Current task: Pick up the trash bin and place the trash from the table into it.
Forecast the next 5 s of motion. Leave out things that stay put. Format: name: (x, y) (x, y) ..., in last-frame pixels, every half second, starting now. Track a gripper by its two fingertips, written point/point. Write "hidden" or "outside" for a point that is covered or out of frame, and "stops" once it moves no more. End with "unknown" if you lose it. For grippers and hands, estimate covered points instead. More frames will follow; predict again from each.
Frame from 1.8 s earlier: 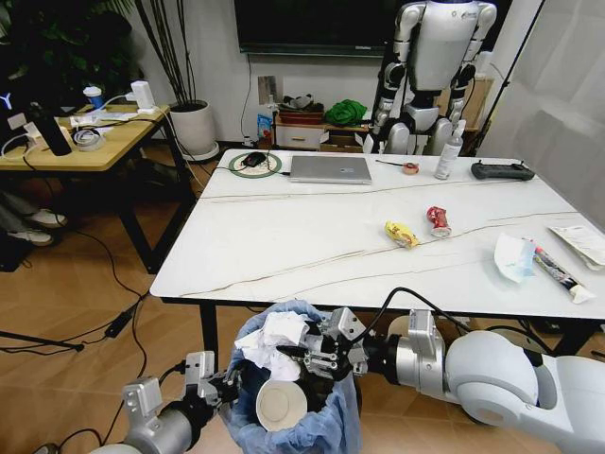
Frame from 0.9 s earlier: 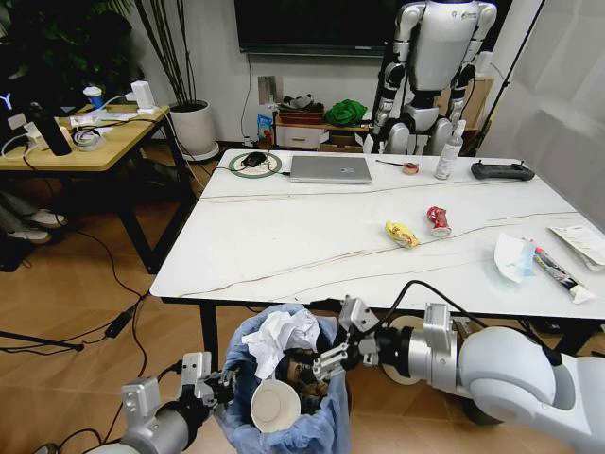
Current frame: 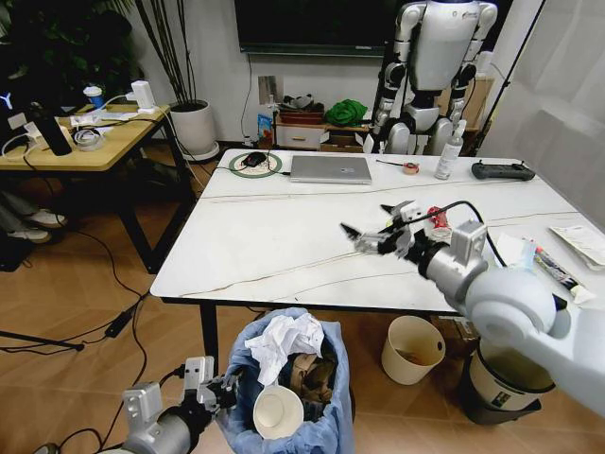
yellow snack wrapper: (402, 235) (402, 235) (402, 235) (402, 235) (402, 234) (376, 204) (341, 244) (305, 302) (302, 318) (292, 329) (288, 357)
robot's right gripper: (387, 205)/(353, 220) (409, 219)/(379, 227) (415, 230)/(386, 237) (408, 235)/(392, 239) (401, 241)/(401, 241) (383, 217)/(383, 217) (314, 257)/(314, 257) (309, 323)/(308, 323) (311, 331)/(311, 331) (301, 341)/(301, 341) (296, 350)/(295, 356)

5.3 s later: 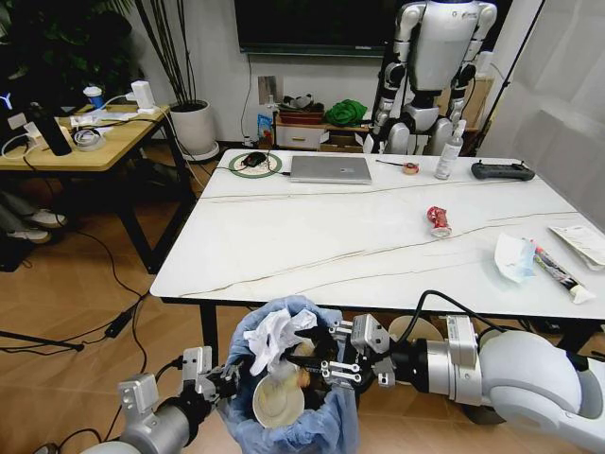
yellow snack wrapper: (286, 376) (279, 401) stops
crushed red can: (439, 221) (439, 221) (439, 221) (439, 221) (439, 221) (439, 221) (439, 221) (440, 221) (432, 209) (417, 191) (403, 173)
robot's right gripper: (301, 337)/(294, 360) (320, 238)/(293, 274) (403, 170)/(367, 179) (437, 207)/(404, 207) (452, 222)/(421, 218) (458, 223)/(428, 218) (455, 229)/(426, 224) (447, 228)/(433, 225) (446, 228)/(432, 226) (445, 219)/(431, 217) (408, 183)/(395, 185)

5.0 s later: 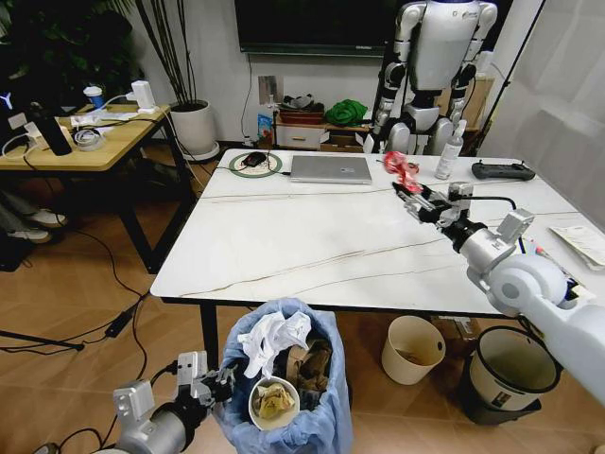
crushed red can: (403, 173) (348, 223) (297, 288) (291, 314) (290, 330) (294, 342) (313, 376) (310, 386) (310, 388) stops
pale blue face mask: (515, 257) (515, 257) (515, 257) (515, 257) (515, 257) (515, 257) (515, 257) (515, 257) (515, 257) (511, 257) (493, 258)
long black and red wrapper: (561, 273) (561, 273) (561, 273) (561, 273) (561, 273) (561, 273) (561, 273) (561, 273) (561, 273) (556, 273) (536, 272)
robot's right gripper: (408, 183)/(395, 185) (333, 221)/(323, 237) (313, 295)/(306, 319) (308, 318)/(303, 345) (309, 330)/(305, 358) (309, 330)/(306, 367) (315, 283)/(304, 332) (424, 175)/(397, 185) (517, 223)/(482, 229) (541, 289)/(502, 291) (535, 289)/(498, 291)

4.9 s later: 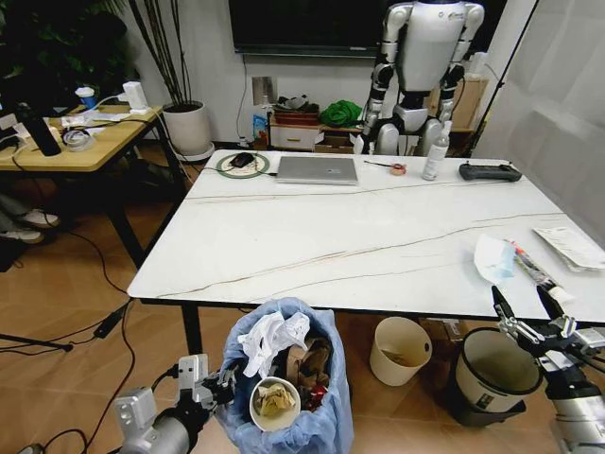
crumpled white paper: (272, 340) (272, 340) (272, 340) (272, 340) (272, 340) (273, 341) (276, 347) (280, 353) (281, 354) (277, 353) (272, 355)
yellow snack wrapper: (275, 400) (275, 400) (275, 399) (275, 399) (275, 399) (275, 400) (278, 407) (281, 414) (281, 415) (276, 414) (272, 416)
crushed red can: (314, 392) (314, 392) (314, 391) (314, 391) (314, 391) (314, 392) (317, 398) (320, 408) (320, 409) (317, 408) (313, 409)
pale blue face mask: (494, 258) (485, 258) (483, 258) (463, 259) (445, 259) (427, 259) (403, 259) (387, 259) (382, 259) stops
long black and red wrapper: (538, 272) (528, 271) (527, 271) (506, 271) (488, 270) (470, 271) (446, 271) (430, 271) (425, 271) stops
robot's left gripper: (240, 359)/(240, 359) (240, 360)/(240, 360) (240, 359)/(240, 359) (240, 359)/(240, 359) (240, 360)/(241, 360) (241, 360)/(241, 360) (242, 364)/(243, 364) (247, 373)/(248, 373) (247, 371)/(247, 371) (243, 368)/(243, 368) (237, 373)/(237, 373)
robot's right gripper: (536, 289)/(498, 291) (535, 286)/(498, 288) (534, 288)/(498, 290) (532, 287)/(497, 289) (531, 287)/(496, 288) (527, 289)/(493, 290) (525, 288)/(491, 289) (528, 287)/(492, 288) (520, 249)/(475, 257) (449, 246)/(413, 260) (412, 247)/(379, 258)

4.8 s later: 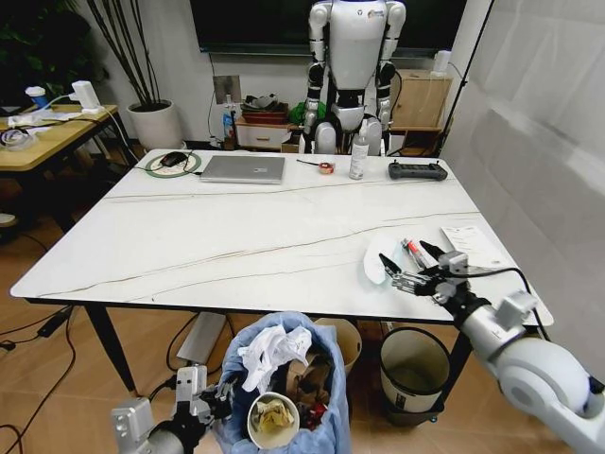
trash bin with blue liner: (284, 392) (283, 392) (282, 390) (281, 388) (280, 387) (280, 386) (282, 385) (283, 385) (285, 383) (288, 382) (292, 382)
crumpled white paper: (273, 355) (271, 355) (271, 352) (270, 350) (269, 348) (269, 347) (270, 346) (271, 346) (273, 343) (276, 342) (281, 342)
yellow snack wrapper: (272, 416) (271, 415) (271, 413) (271, 410) (270, 408) (270, 407) (271, 406) (272, 405) (274, 403) (278, 402) (283, 403)
crushed red can: (314, 410) (313, 409) (312, 406) (311, 403) (310, 401) (309, 400) (311, 399) (312, 399) (315, 395) (317, 394) (321, 394)
pale blue face mask: (382, 259) (382, 259) (383, 258) (383, 258) (384, 256) (382, 252) (374, 222) (321, 279) (302, 342) (298, 346) (293, 349)
robot's left gripper: (238, 372)/(239, 372) (238, 373)/(238, 373) (236, 369)/(236, 369) (236, 368)/(236, 368) (236, 367)/(236, 367) (235, 366)/(235, 365) (237, 365)/(237, 365) (238, 363)/(238, 363) (240, 361)/(240, 361) (242, 359)/(243, 359) (249, 361)/(249, 361)
robot's right gripper: (416, 245)/(382, 257) (404, 263)/(372, 275) (402, 262)/(372, 272) (401, 267)/(377, 275) (393, 270)/(385, 273) (388, 272)/(388, 272) (381, 238)/(381, 238) (338, 307)/(338, 307) (327, 352)/(327, 352) (329, 359)/(329, 359) (319, 357)/(319, 357)

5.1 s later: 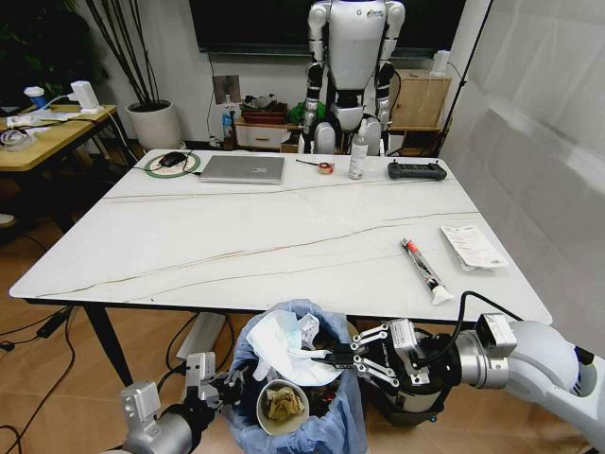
trash bin with blue liner: (294, 382) (298, 385) (296, 386) (292, 387) (289, 386) (288, 384) (284, 385) stops
yellow snack wrapper: (285, 404) (287, 409) (284, 411) (280, 411) (277, 411) (276, 408) (273, 407) stops
pale blue face mask: (291, 349) (285, 358) (285, 379) (282, 384) (280, 385) (280, 383) stops
long black and red wrapper: (425, 271) (425, 271) (425, 271) (425, 271) (425, 271) (425, 271) (425, 271) (425, 271) (420, 261) (408, 236) (388, 211)
robot's left gripper: (251, 361)/(251, 361) (254, 365)/(255, 365) (253, 364)/(253, 364) (247, 367)/(248, 367) (244, 365)/(244, 365) (244, 362)/(244, 362) (241, 362)/(241, 362) stops
robot's right gripper: (318, 357)/(318, 358) (315, 364)/(315, 365) (319, 345)/(319, 381) (379, 218)/(352, 244) (432, 228)/(399, 238) (433, 263)/(398, 272) (445, 275)/(409, 281) (443, 278)/(410, 282) (431, 279)/(418, 281) (418, 264)/(418, 264) (389, 230)/(389, 230)

